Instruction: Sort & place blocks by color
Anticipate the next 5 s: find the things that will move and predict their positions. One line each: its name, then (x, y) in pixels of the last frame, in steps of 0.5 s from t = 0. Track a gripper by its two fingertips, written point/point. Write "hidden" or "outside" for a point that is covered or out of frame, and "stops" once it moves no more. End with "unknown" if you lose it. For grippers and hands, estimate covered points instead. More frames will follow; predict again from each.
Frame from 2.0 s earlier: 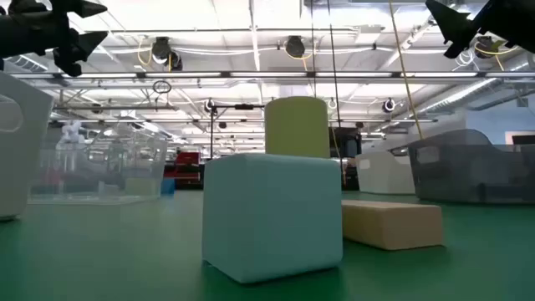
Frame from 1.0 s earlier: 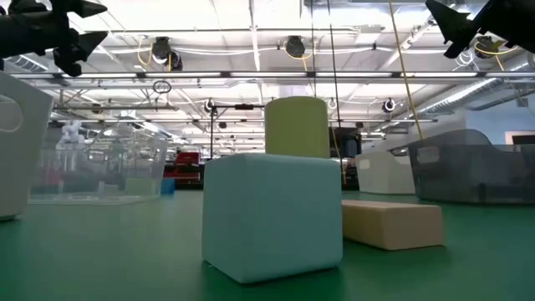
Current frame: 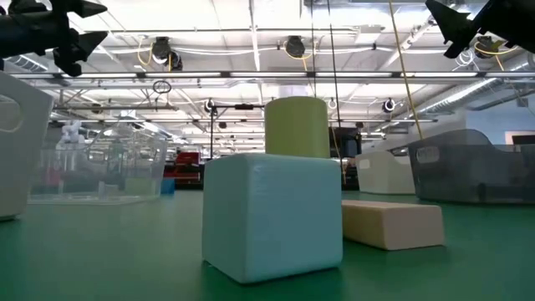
robot's left gripper: (109, 33)/(108, 9) (109, 33)/(108, 9) (109, 33)/(108, 9) (109, 33)/(108, 9) (109, 33)/(108, 9) (109, 33)/(108, 8) (113, 22)/outside (160, 42)/(167, 24) (180, 91)/(193, 82) (171, 134)/(188, 129) (156, 159)/(172, 159)

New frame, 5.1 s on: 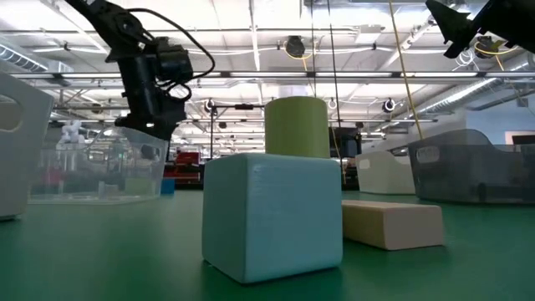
green rectangular block: (141, 186) (141, 186) (141, 186) (143, 180) (148, 165) (167, 92) (136, 107) (105, 122) (74, 136) (76, 137) (73, 186)
robot's left gripper: (151, 160)/(164, 161) (133, 173)/(145, 176) (134, 186)/(146, 191) (136, 190)/(142, 191) (143, 169)/(150, 169) (163, 103)/(169, 99) (153, 68)/(157, 59) (89, 111)/(93, 105) (64, 151)/(68, 148) (69, 152)/(74, 149) (82, 139)/(90, 131)

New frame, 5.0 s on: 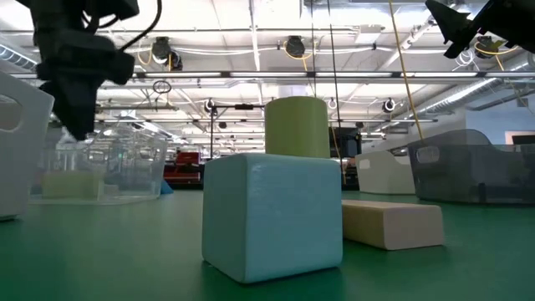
blue block: (163, 187) (163, 187) (163, 187) (163, 187) (163, 187) hidden (193, 164) (214, 109) (232, 42) (242, 2) (242, 0)
robot's left gripper: (82, 139)/(90, 131) (148, 113)/(156, 106) (164, 145)/(177, 141) (155, 174)/(174, 173) (153, 197)/(165, 198) (169, 190)/(176, 189) (187, 171)/(188, 170) (213, 109)/(213, 108) (237, 41)/(238, 40) (244, 10)/(244, 9) (245, 7)/(245, 5)
robot's right gripper: outside/(427, 6) outside/(427, 6) outside/(427, 6) outside/(427, 6) outside/(427, 6) outside/(427, 6) outside/(427, 6) outside/(427, 6) outside/(427, 5) outside/(437, 2) outside/(418, 24)

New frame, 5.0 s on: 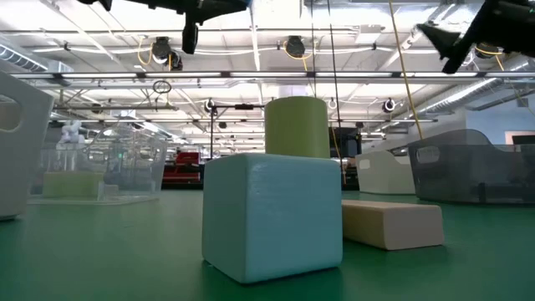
robot's left gripper: (245, 7)/(245, 5) (271, 0)/outside (278, 2)/(278, 1) outside outside outside (279, 2)/outside (280, 9)/outside (279, 18)/outside (278, 26)/(280, 7) (264, 72)/(269, 57)
robot's right gripper: outside/(418, 24) outside/(380, 21) outside/(331, 11) outside/(293, 4) outside/(264, 10) outside outside (283, 25)/(284, 31) (371, 125)/(374, 125) (393, 145)/(404, 145) (369, 136)/(388, 139)

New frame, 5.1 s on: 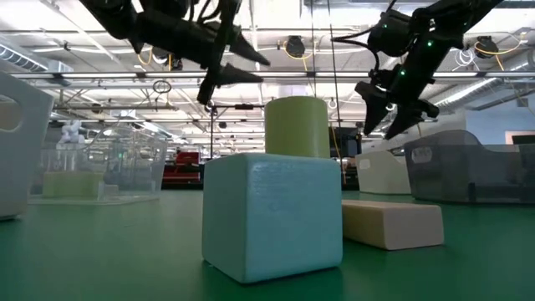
beige wooden block: (111, 189) (111, 189) (111, 189) (111, 189) (111, 189) (111, 189) (111, 189) (111, 189) (112, 188) (140, 160) (202, 78)
robot's left gripper: (262, 79)/(267, 65) (201, 114)/(211, 110) (118, 138)/(132, 140) (105, 168)/(120, 170) (104, 173)/(119, 175) (119, 171)/(134, 171) (101, 170)/(123, 171) (104, 190)/(124, 187) (103, 190)/(117, 190) (130, 174)/(142, 172) (209, 73)/(213, 62)

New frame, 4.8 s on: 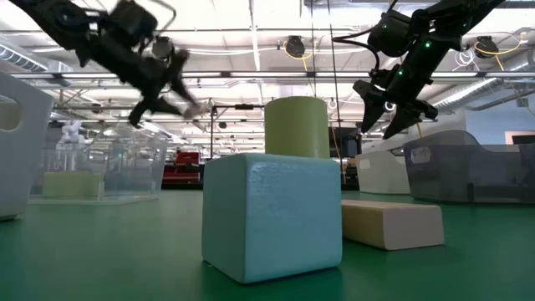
beige wooden block: (193, 110) (220, 14) hidden (36, 10) hidden hidden hidden hidden hidden hidden hidden
robot's left gripper: (192, 115)/(199, 106) (213, 25)/(213, 8) outside outside outside outside outside outside (204, 0)/outside (210, 36)/(215, 12) (211, 43)/(216, 19)
robot's right gripper: (363, 132)/(383, 137) (363, 132)/(383, 137) (363, 132)/(383, 137) (363, 132)/(383, 137) (363, 132)/(383, 137) (363, 132)/(383, 137) (343, 117)/(362, 127) (334, 75)/(346, 94) (325, 50)/(332, 72) (308, 58)/(320, 73) (279, 86)/(293, 98)

